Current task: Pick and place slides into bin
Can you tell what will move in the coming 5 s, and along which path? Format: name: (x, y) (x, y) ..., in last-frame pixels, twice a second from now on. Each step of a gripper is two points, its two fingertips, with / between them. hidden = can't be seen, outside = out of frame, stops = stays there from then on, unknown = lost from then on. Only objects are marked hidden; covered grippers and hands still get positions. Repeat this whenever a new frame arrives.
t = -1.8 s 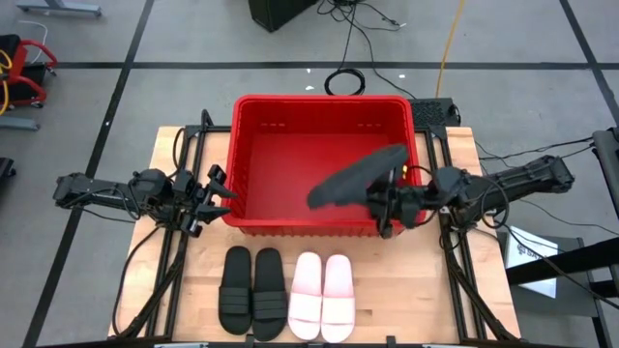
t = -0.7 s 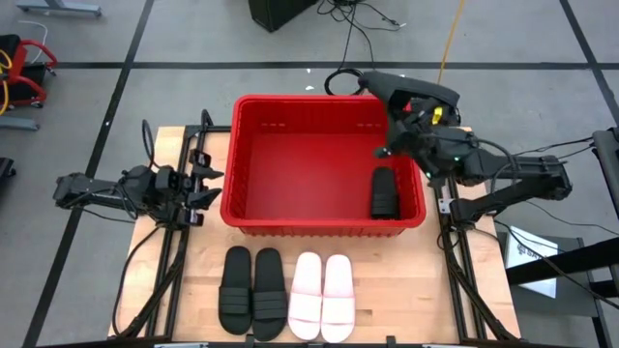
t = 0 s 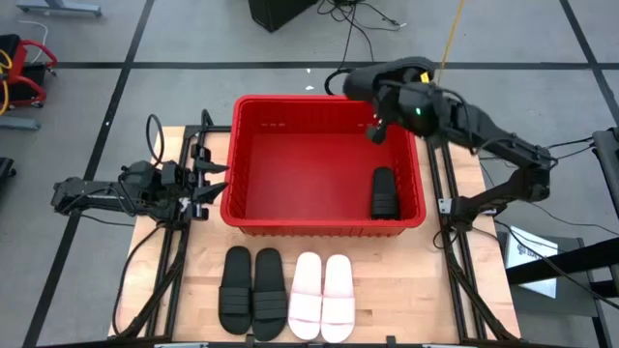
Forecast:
black slide: (389, 80) (385, 105) (383, 127) (384, 144) (385, 157) (386, 162) (385, 162) (384, 161) stops
robot's right gripper: (371, 94)/(371, 93) (375, 114)/(375, 114) (377, 141)/(377, 141) (379, 153)/(379, 152) (388, 163)/(388, 163) (389, 169)/(388, 169) (385, 168)/(386, 166) (383, 170)/(384, 164) (383, 166)/(384, 158) (380, 155)/(382, 146) (363, 133)/(366, 124)

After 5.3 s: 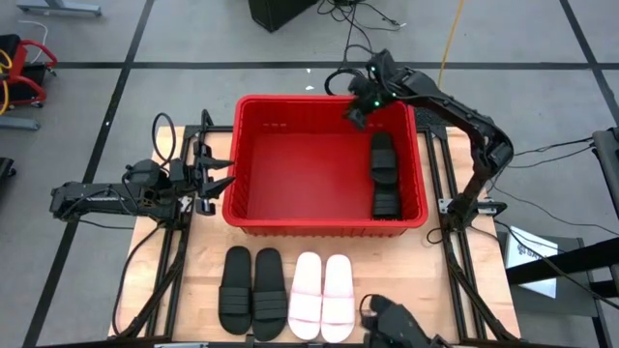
robot's left gripper: (234, 163)/(235, 177) (234, 163)/(235, 177) (235, 163)/(234, 177) (242, 179)/(238, 192) (242, 196)/(236, 209) (243, 207)/(236, 220) (251, 212)/(245, 224) stops
robot's right gripper: (340, 116)/(343, 109) (308, 128)/(308, 120) (292, 156)/(290, 147) (289, 197)/(287, 186) (301, 240)/(297, 229) (314, 270)/(311, 259) (326, 291)/(324, 281) (335, 300)/(334, 290) (337, 303)/(336, 293) (337, 307)/(336, 298) (335, 312)/(335, 305)

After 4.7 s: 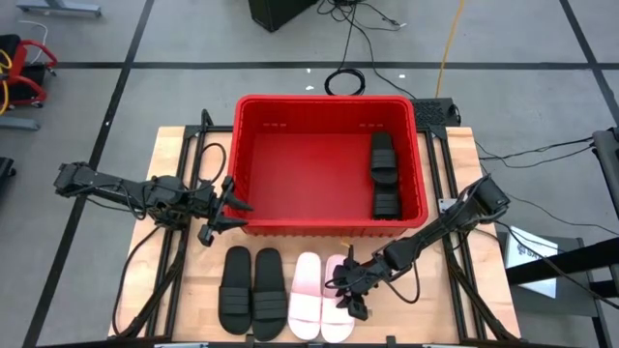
pink slide: (338, 299) (338, 299) (341, 301) (344, 302) (341, 306) (326, 298) (319, 233) (363, 146) (390, 95) (370, 106) (356, 137)
robot's left gripper: (252, 210)/(247, 223) (252, 210)/(247, 223) (252, 210)/(247, 223) (252, 210)/(247, 223) (252, 210)/(247, 223) (253, 209)/(247, 221) (253, 209)/(248, 222) (253, 197)/(251, 210) (246, 169)/(247, 182) (244, 154)/(247, 166) (239, 137)/(243, 149)
robot's right gripper: (336, 308)/(336, 299) (335, 311)/(334, 307) (338, 312)/(338, 312) (344, 313)/(344, 312) (345, 318)/(344, 318) (341, 315)/(340, 315) (322, 262)/(322, 262) (343, 148)/(344, 148) (378, 98)/(378, 98) (357, 108)/(357, 108) (348, 151)/(348, 151)

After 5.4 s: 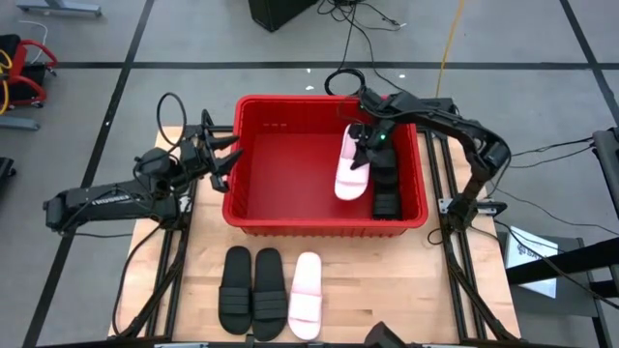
pink slide: (353, 162) (350, 176) (352, 186) (355, 190) (355, 194) (355, 195) (354, 194) (353, 190) stops
robot's right gripper: (349, 168)/(349, 168) (345, 180)/(345, 180) (345, 192)/(345, 192) (351, 200)/(351, 200) (352, 207)/(352, 207) (351, 207)/(350, 205) (352, 204)/(350, 200) (349, 184)/(349, 179) (336, 152)/(337, 146) (336, 154)/(337, 147) (346, 171)/(347, 165)

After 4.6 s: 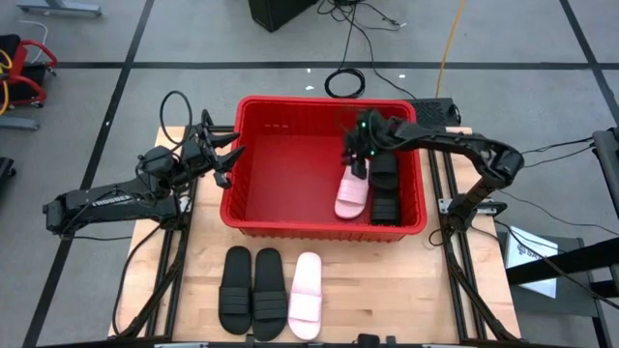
robot's left gripper: (239, 133)/(244, 145) (239, 133)/(244, 145) (239, 133)/(244, 145) (239, 133)/(244, 145) (239, 133)/(244, 145) (241, 135)/(245, 147) (244, 152)/(245, 166) (247, 178)/(245, 193) (244, 199)/(240, 215) (234, 233)/(225, 247) (236, 230)/(228, 246)
robot's right gripper: (339, 162)/(339, 156) (347, 175)/(348, 168) (346, 188)/(345, 182) (346, 177)/(347, 171) (335, 154)/(337, 147) (329, 133)/(332, 126) (325, 156)/(326, 147) (323, 203)/(322, 193) (320, 252)/(317, 242) (321, 284)/(317, 273) (322, 282)/(320, 272)

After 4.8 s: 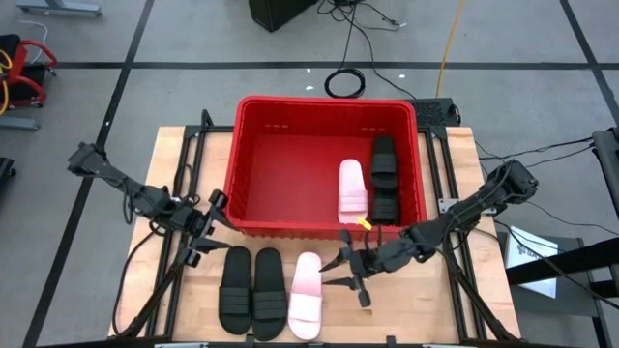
pink slide: (306, 297) (306, 297) (306, 297) (306, 297) (306, 297) (307, 297) (308, 298) (307, 295) (304, 291) (306, 243) (318, 203)
robot's left gripper: (237, 232)/(229, 247) (234, 229)/(227, 245) (234, 229)/(227, 245) (234, 229)/(227, 245) (234, 229)/(227, 245) (235, 227)/(228, 243) (235, 227)/(228, 243) (235, 227)/(228, 243) (235, 227)/(228, 243) (238, 214)/(233, 230) (241, 185)/(242, 200)
robot's right gripper: (322, 282)/(320, 272) (311, 293)/(309, 284) (310, 309)/(308, 300) (308, 303)/(307, 295) (311, 303)/(310, 295) (314, 315)/(312, 308) (312, 312)/(312, 311) (313, 311)/(313, 311) (312, 309)/(312, 309) (319, 287)/(319, 287) (325, 190)/(325, 189)

